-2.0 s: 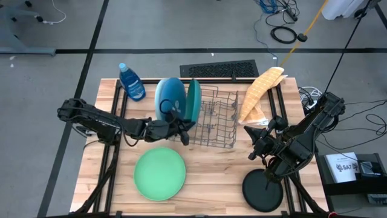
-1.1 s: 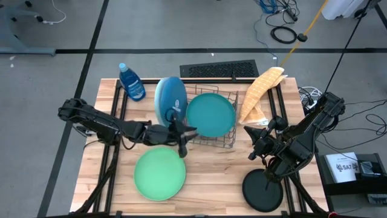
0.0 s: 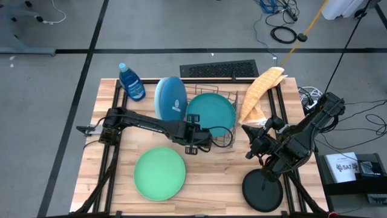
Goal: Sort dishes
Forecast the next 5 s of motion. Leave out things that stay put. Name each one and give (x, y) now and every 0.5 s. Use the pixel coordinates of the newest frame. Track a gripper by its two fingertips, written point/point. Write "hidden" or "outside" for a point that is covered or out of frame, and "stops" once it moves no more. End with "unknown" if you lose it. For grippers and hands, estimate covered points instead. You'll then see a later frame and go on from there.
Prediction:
teal plate: (210, 114) (211, 114) (209, 113) (217, 100) (200, 100) (192, 100) (190, 101) stops
robot's left gripper: (198, 130)/(198, 134) (199, 129)/(198, 134) (208, 133)/(208, 133) (217, 123)/(217, 123) (200, 117)/(200, 117) (193, 114)/(193, 114) (191, 113)/(191, 113) (189, 115)/(190, 116) (188, 114)/(189, 115) (187, 113)/(190, 116) (187, 113)/(192, 117)
robot's right gripper: (243, 126)/(243, 126) (242, 126)/(242, 126) (242, 126)/(242, 126) (242, 127)/(242, 127) (241, 128)/(241, 128) (241, 128)/(241, 128) (241, 129)/(241, 129) (241, 129)/(241, 129) (240, 129)/(240, 129) (237, 130)/(237, 130) (225, 133)/(226, 128)

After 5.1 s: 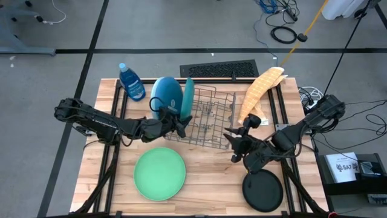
teal plate: (187, 102) (188, 102) (188, 102) (187, 103) (186, 104) (182, 112) (181, 112) (181, 110) (180, 109) (183, 105) (186, 101)
robot's left gripper: (187, 113)/(192, 117) (187, 112)/(192, 117) (187, 112)/(192, 117) (187, 112)/(192, 117) (186, 111)/(191, 117) (180, 106)/(185, 113) (181, 103)/(186, 110) (186, 108)/(187, 111) stops
robot's right gripper: (223, 133)/(225, 129) (216, 133)/(218, 128) (197, 113)/(198, 111) (191, 109)/(192, 106) (189, 101)/(190, 99) (186, 103)/(186, 101) (186, 103)/(187, 101) (187, 103)/(188, 101) (186, 105)/(187, 103) (188, 105)/(189, 103) (194, 108)/(195, 106)

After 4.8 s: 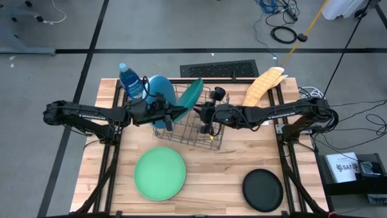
teal plate: (188, 101) (183, 103) (178, 100) (177, 100) (178, 101) stops
robot's left gripper: (187, 108)/(187, 108) (182, 107)/(182, 107) (176, 103)/(176, 103) (173, 102)/(173, 102) (176, 104)/(176, 104) (177, 105)/(177, 106) (178, 107)/(179, 109) (178, 109)/(179, 111) (178, 109)/(179, 111) (173, 105)/(174, 109) (161, 98)/(163, 105)
robot's right gripper: (193, 107)/(194, 105) (194, 108)/(195, 106) (194, 108)/(195, 106) (194, 108)/(195, 106) (194, 108)/(195, 106) (193, 110)/(193, 108) (186, 97)/(187, 94) (172, 98)/(173, 93) stops

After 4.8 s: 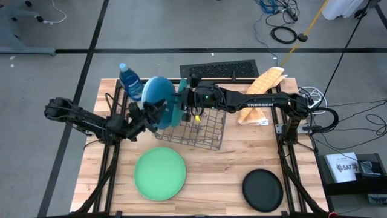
teal plate: (178, 103) (174, 103) (169, 105) stops
robot's left gripper: (165, 100)/(167, 106) (157, 98)/(157, 107) (164, 109)/(164, 121) (167, 134)/(168, 148) (163, 147)/(162, 161) (166, 150)/(165, 164) stops
robot's right gripper: (172, 101)/(172, 96) (170, 101)/(170, 96) (172, 101)/(171, 95) (185, 157)/(182, 152) (184, 184)/(181, 179) (184, 185)/(181, 181) (183, 184)/(181, 182) (183, 184)/(181, 182) (183, 186)/(183, 186) (178, 192)/(178, 192) (184, 188)/(184, 188)

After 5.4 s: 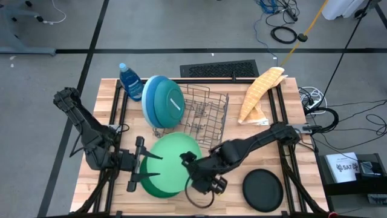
light green plate: (174, 162) (180, 141) (180, 140) (182, 138) (183, 136) (186, 130) (191, 111) (191, 101) (188, 100) stops
robot's left gripper: (163, 159)/(161, 174) (163, 165)/(160, 179) (171, 155)/(170, 168) (175, 155)/(174, 161) (177, 158)/(177, 159) (180, 153)/(180, 154) (188, 126)/(189, 126) (192, 106)/(192, 106) (190, 101)/(191, 101) (193, 103)/(194, 103) (191, 104)/(192, 104)
robot's right gripper: (194, 180)/(194, 180) (199, 162)/(199, 162) (199, 157)/(199, 157) (199, 155)/(199, 155) (198, 143)/(196, 137) (212, 117)/(211, 106) (230, 109)/(232, 99) (233, 120)/(235, 111) (232, 134)/(234, 127) (232, 139)/(236, 133) (232, 139)/(236, 133)

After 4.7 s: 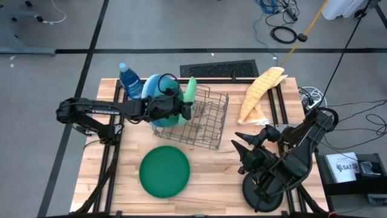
light green plate: (188, 101) (187, 100) (188, 100) (188, 100) (184, 101) (178, 102) stops
robot's left gripper: (192, 103)/(192, 103) (191, 103)/(192, 104) (189, 105)/(194, 108) (179, 96)/(183, 100) (169, 108)/(171, 116) (167, 131)/(168, 141) (167, 148)/(169, 159) (162, 187)/(161, 196) (162, 195)/(160, 204) (161, 191)/(160, 197) (163, 200)/(163, 200)
robot's right gripper: (232, 139)/(236, 133) (232, 140)/(236, 133) (231, 140)/(235, 133) (224, 135)/(227, 128) (202, 113)/(202, 111) (188, 101)/(188, 101) (178, 107)/(178, 107) (187, 126)/(187, 122) (193, 135)/(193, 128) (195, 138)/(195, 132) (196, 143)/(196, 137)

